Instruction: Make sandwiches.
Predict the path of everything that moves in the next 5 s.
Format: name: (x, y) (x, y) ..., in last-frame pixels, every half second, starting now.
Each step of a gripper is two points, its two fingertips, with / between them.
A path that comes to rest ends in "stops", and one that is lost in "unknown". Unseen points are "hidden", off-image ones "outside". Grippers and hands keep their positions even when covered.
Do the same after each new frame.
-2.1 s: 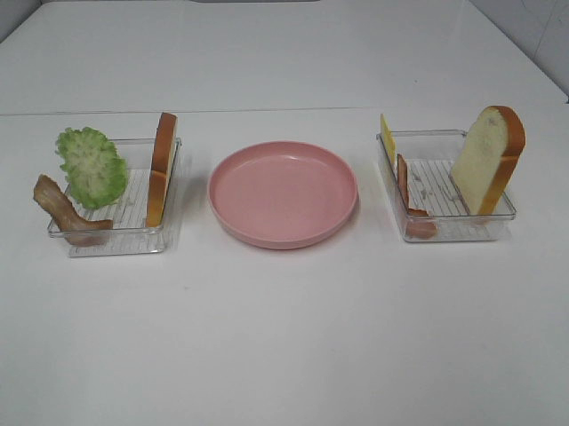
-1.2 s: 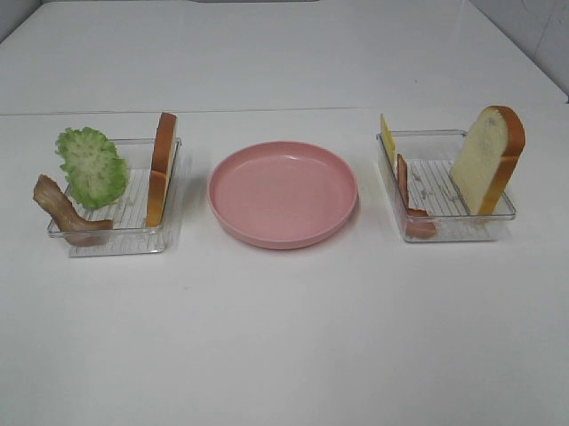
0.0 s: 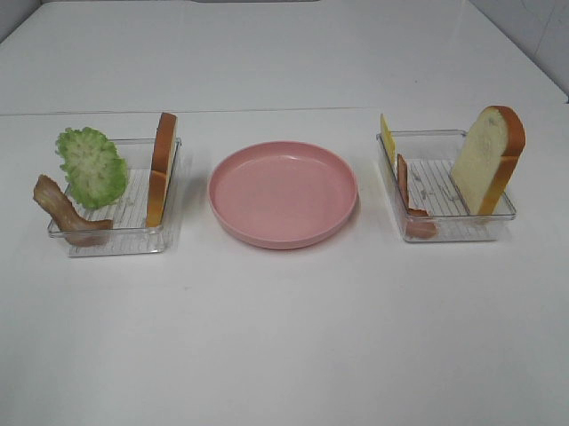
white bread slice: (161, 171) (161, 171) (161, 171) (161, 171) (161, 171) (161, 171) (161, 171) (159, 174) (168, 141) (201, 85) (238, 118)
left gripper: outside outside outside outside (108, 121)/(179, 123) (118, 129)/(180, 132) (134, 143)/(183, 147) (145, 149)/(175, 153) (153, 107)/(177, 111) (175, 53)/(201, 54) (209, 94)/(232, 91)

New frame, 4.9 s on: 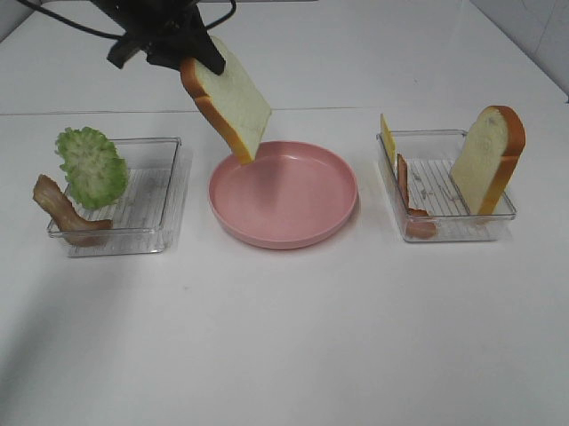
white bread slice: (227, 100) (268, 169) (295, 170) (302, 172) (294, 180) (285, 189) (281, 193) stops
left gripper: (197, 75)/(221, 73) (242, 146)/(261, 142) (270, 149)/(290, 145) (273, 154)/(305, 144) (246, 146)/(296, 132) (212, 111)/(264, 102) (160, 70)/(216, 63) (82, 48)/(143, 41) (34, 87)/(97, 81) (34, 133)/(94, 132) (57, 151)/(97, 152)

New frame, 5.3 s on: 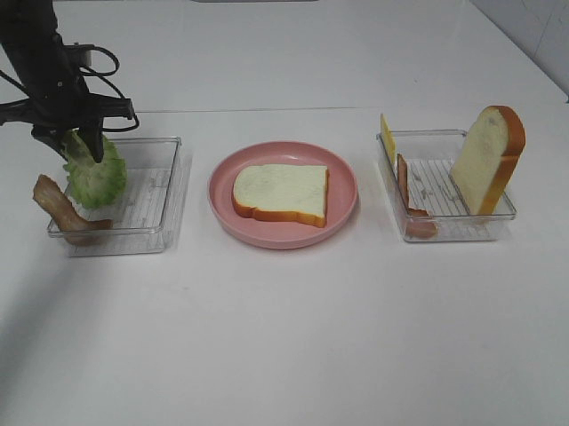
green lettuce leaf: (94, 169) (97, 167) (116, 138) (179, 99) (272, 107) (305, 137) (296, 167) (288, 186) (284, 189) stops
left gripper: (70, 161)/(99, 162) (79, 160)/(90, 160) (104, 130)/(113, 131) (171, 90)/(180, 92) (265, 98)/(274, 100) (296, 127)/(305, 129) (283, 156)/(292, 158) (261, 174)/(293, 172) (214, 145)/(271, 146) (152, 111)/(214, 116) (94, 96)/(163, 99)

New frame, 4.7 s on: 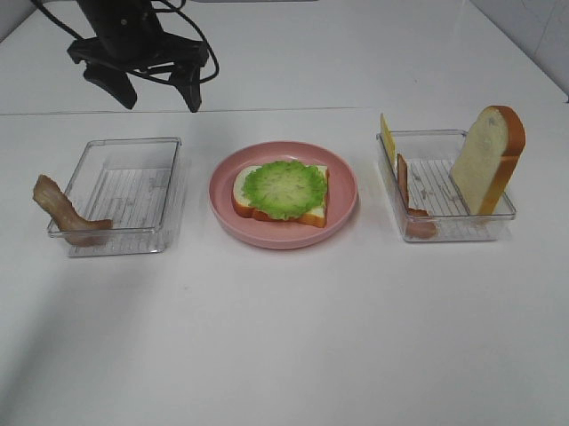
brown bacon strip: (68, 216) (68, 216) (68, 216) (68, 216) (68, 216) (68, 216) (68, 216) (81, 202) (145, 134) (226, 111) (292, 142)
left gripper: (131, 108)/(195, 112) (77, 95)/(148, 98) (29, 144)/(108, 153) (25, 168)/(95, 172) (20, 193)/(82, 192) (19, 213)/(71, 209) (38, 210)/(60, 208) (63, 191)/(71, 188) (129, 119)/(137, 114) (219, 91)/(226, 84) (284, 130)/(290, 122)

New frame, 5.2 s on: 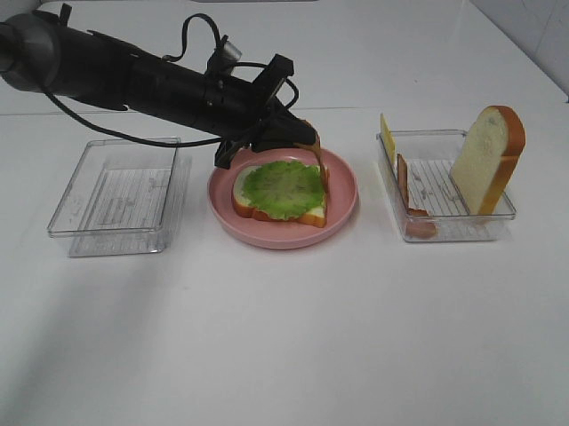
brown bacon strip: (318, 154) (300, 164) (291, 177) (286, 182) stops
left gripper: (309, 146)/(316, 137) (279, 157)/(286, 149) (257, 168)/(277, 156) (195, 140)/(244, 111) (43, 69)/(95, 43) outside outside outside outside outside outside

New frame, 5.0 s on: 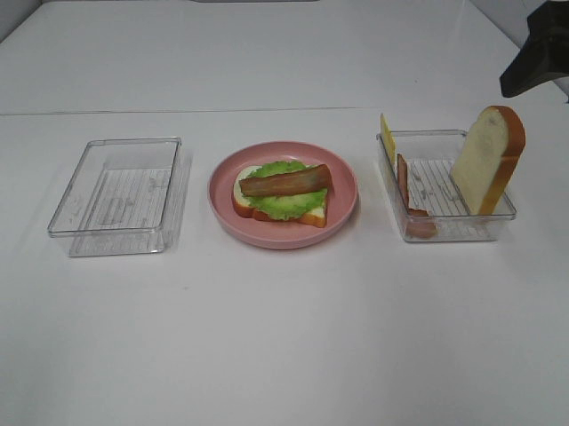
reddish bacon strip: (409, 201) (409, 201) (409, 201) (409, 201) (410, 201) (361, 180) (294, 151) (227, 122) (232, 152) (255, 164) (271, 168)
right gripper: (504, 96)/(567, 100) (415, 126)/(472, 124) (375, 159)/(424, 157) (388, 179)/(417, 176) (401, 181)/(408, 181) (355, 158)/(362, 160) (291, 127)/(297, 131) (227, 95)/(232, 102) (233, 130)/(239, 137) (276, 150)/(282, 154) (291, 146)/(298, 148)

